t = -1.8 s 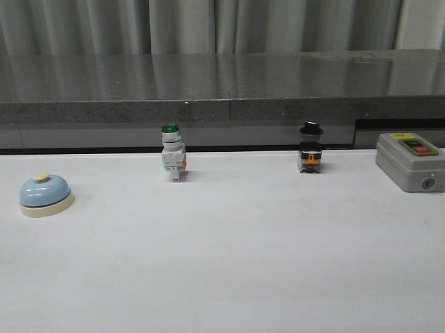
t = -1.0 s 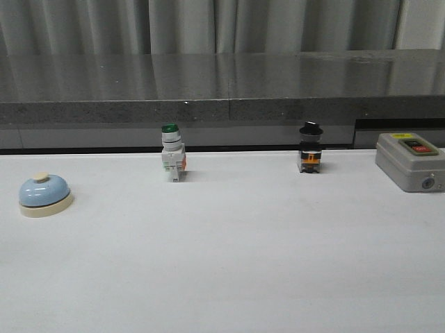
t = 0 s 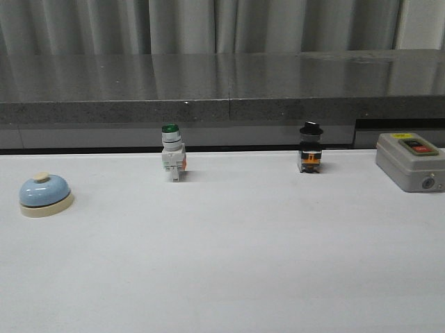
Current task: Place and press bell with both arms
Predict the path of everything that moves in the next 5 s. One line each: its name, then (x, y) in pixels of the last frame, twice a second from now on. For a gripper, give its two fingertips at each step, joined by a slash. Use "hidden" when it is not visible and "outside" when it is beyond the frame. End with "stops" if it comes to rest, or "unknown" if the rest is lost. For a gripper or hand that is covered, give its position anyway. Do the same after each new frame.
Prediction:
blue bell with cream base: (46, 196) (46, 196) (46, 196) (46, 196) (46, 196) (46, 196) (55, 172) (81, 152) (160, 151) (199, 187) (237, 223)
left black gripper: outside outside outside (49, 135)/(54, 135) (32, 167)/(67, 165) (15, 198)/(81, 196) (28, 175)/(81, 172) (57, 153)/(98, 151) (137, 148)/(176, 152) (169, 168)/(215, 179) (201, 188)/(254, 206)

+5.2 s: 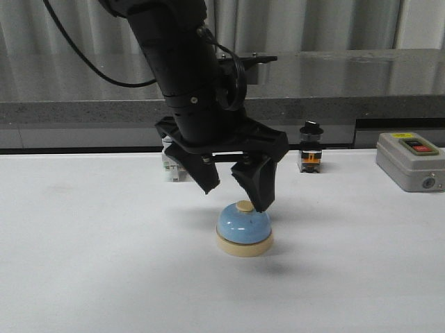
left black gripper: (208, 192)/(262, 211) (201, 116)/(207, 117) (79, 57)/(84, 57) outside outside outside outside outside outside outside outside

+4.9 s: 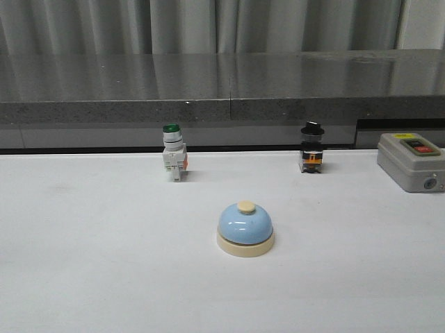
right black gripper: outside outside outside (291, 130)/(297, 132) (274, 151)/(280, 153) (252, 177)/(258, 179) outside outside outside outside outside

